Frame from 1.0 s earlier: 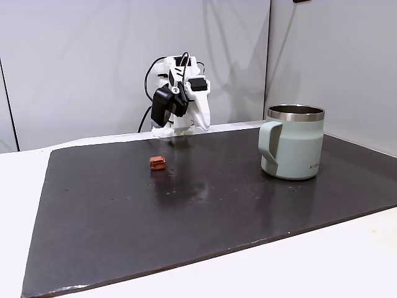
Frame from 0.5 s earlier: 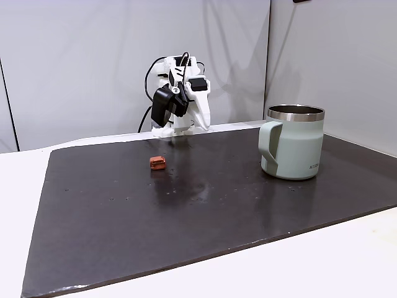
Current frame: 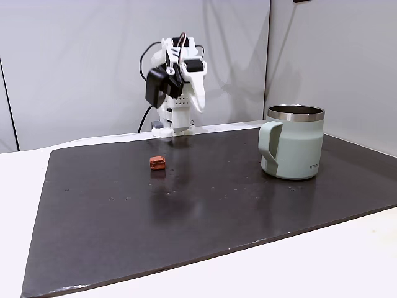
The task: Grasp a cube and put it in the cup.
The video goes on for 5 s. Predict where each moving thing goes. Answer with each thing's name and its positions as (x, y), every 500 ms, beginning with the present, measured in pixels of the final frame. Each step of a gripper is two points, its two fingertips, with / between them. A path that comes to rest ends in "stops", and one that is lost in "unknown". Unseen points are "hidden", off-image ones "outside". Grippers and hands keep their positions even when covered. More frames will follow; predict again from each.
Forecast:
small red-orange cube: (158, 163) (158, 163) (158, 163) (158, 163) (158, 163) (157, 160) (154, 153) (163, 106) (203, 78) (258, 84) (287, 91)
gripper: (196, 110)/(196, 110) (157, 110)/(157, 110) (153, 132)/(153, 132) (147, 143)/(144, 155) (150, 162)/(148, 179) (152, 169)/(152, 180) (149, 164)/(149, 167) (156, 116)/(157, 116) (196, 80)/(198, 78) (270, 91)/(273, 89) (286, 97)/(291, 94)

